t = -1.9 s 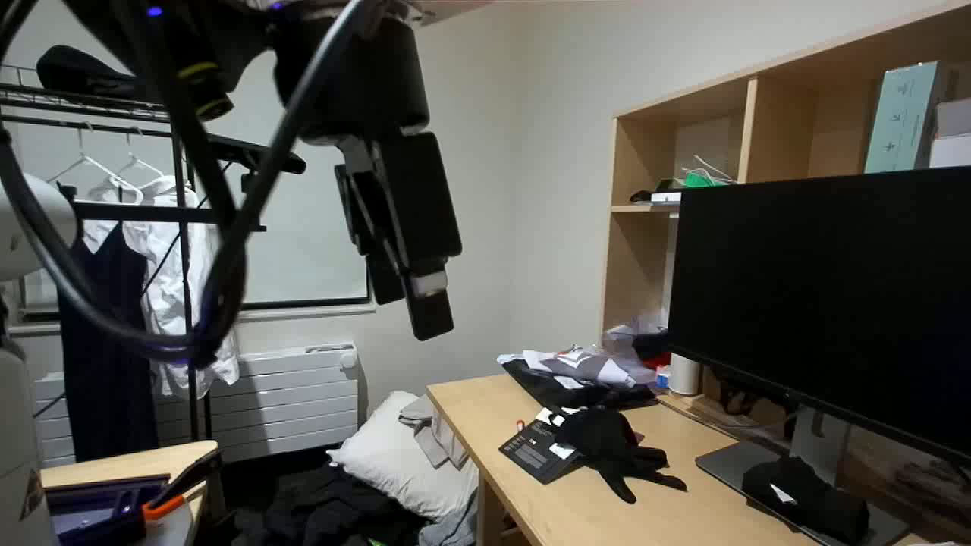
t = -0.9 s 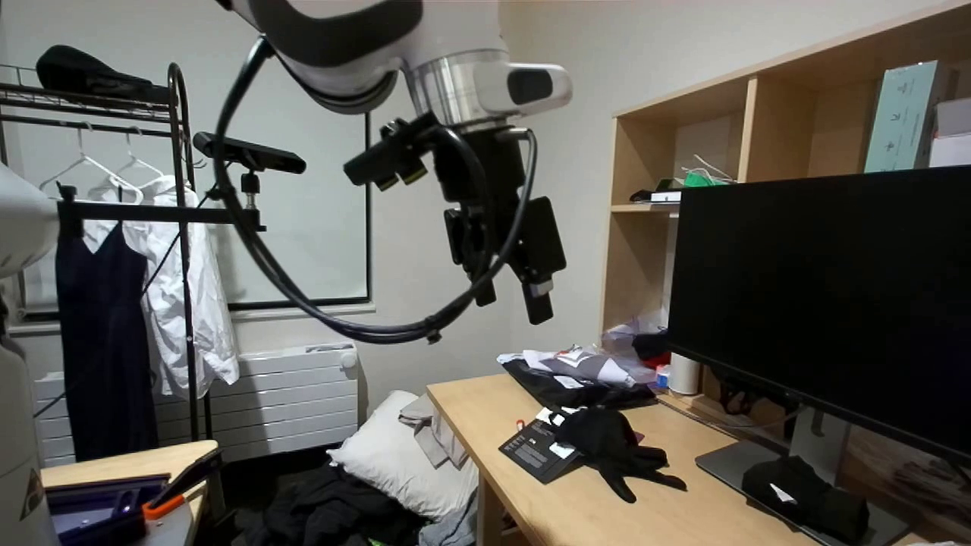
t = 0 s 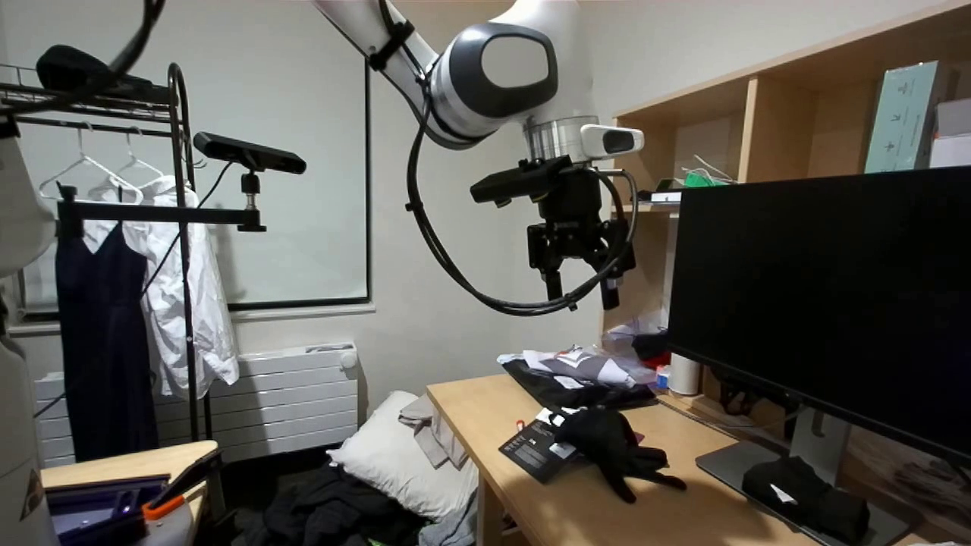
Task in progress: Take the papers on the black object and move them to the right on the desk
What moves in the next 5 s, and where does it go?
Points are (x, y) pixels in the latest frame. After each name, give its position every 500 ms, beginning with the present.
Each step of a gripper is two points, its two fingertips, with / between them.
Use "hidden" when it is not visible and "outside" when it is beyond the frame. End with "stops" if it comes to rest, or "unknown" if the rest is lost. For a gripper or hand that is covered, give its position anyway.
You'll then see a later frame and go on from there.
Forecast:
gripper: (610, 308)/(559, 300) (595, 302)/(544, 295) (555, 290)/(512, 291) (563, 293)/(520, 297) (585, 303)/(547, 323) (576, 299)/(542, 320) (567, 285)/(544, 313) (550, 310)/(533, 338) (551, 337)/(533, 365) (563, 338)/(549, 368) (567, 339)/(558, 366)

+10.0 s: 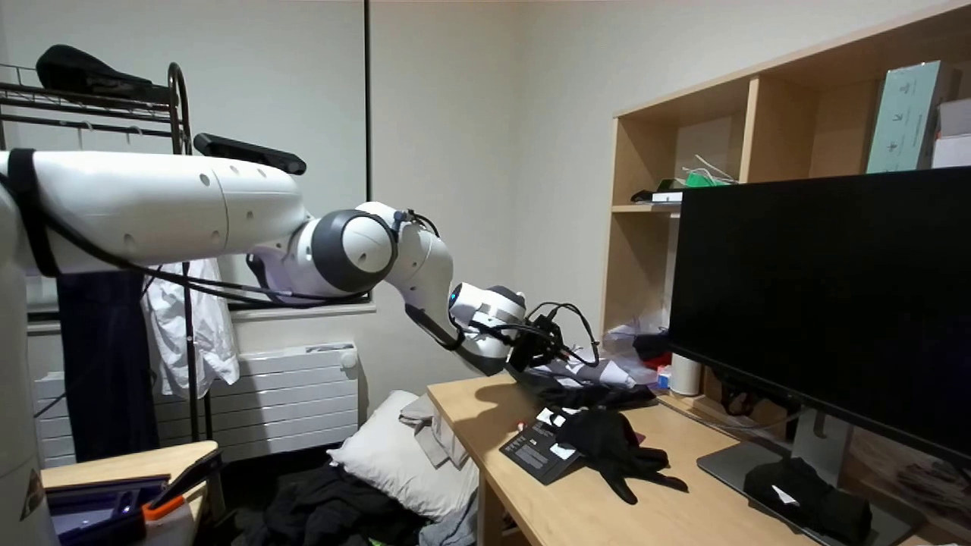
white papers: (580, 370) (578, 364) (576, 361) (568, 373) (561, 385) (557, 391) (557, 391) (557, 391) (557, 391) (560, 392) (567, 394)
gripper: (567, 357)/(567, 357) (584, 346)/(584, 346) (553, 327)/(553, 328) (541, 317)/(541, 317) (551, 312)/(551, 312) (541, 335)/(525, 340) (533, 351)/(500, 360) (524, 363)/(493, 378) (532, 368)/(509, 389) (544, 380)/(524, 403) (561, 395)/(539, 421)

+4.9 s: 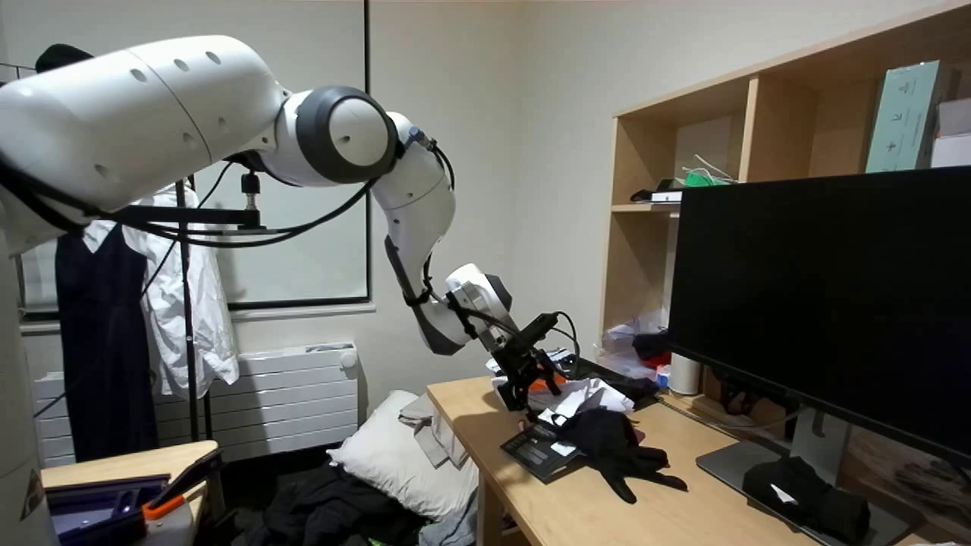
white papers: (566, 394) (572, 392) (567, 384) (568, 388) (569, 393) (575, 395) (594, 389) (616, 374) (637, 360) (656, 401) (669, 416)
gripper: (558, 394)/(536, 419) (567, 376)/(547, 405) (564, 355)/(545, 384) (567, 367)/(546, 396) (567, 393)/(549, 417) (563, 401)/(555, 411) (575, 376)/(573, 377) (590, 340)/(589, 342) (616, 336)/(615, 337) (636, 381)/(634, 383) (661, 400)/(659, 402)

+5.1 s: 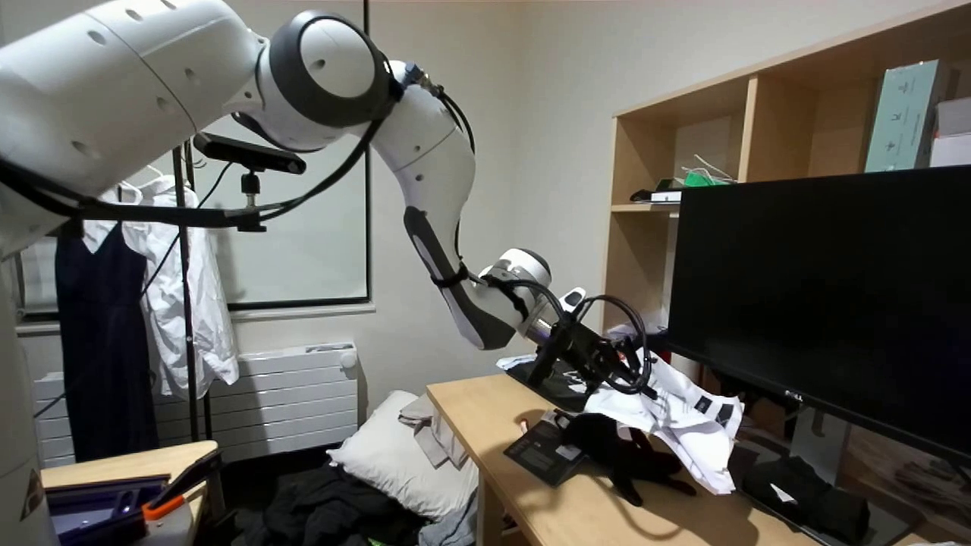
white papers: (671, 417) (659, 411) (676, 447) (690, 520) (729, 525) (748, 531) (736, 539) (742, 543) (754, 544) stops
gripper: (656, 396)/(654, 399) (643, 391)/(641, 393) (665, 421)/(664, 424) outside outside outside outside outside outside (688, 519)/(659, 539) (621, 446)/(587, 461)

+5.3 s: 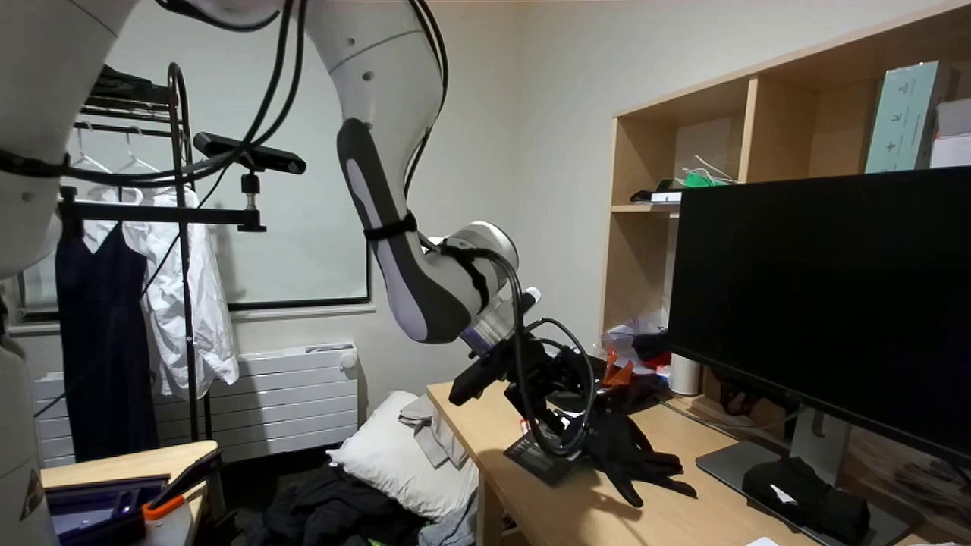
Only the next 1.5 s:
gripper: (604, 411)/(566, 429) (616, 421)/(565, 436) (590, 444)/(538, 443) (577, 363)/(539, 361)

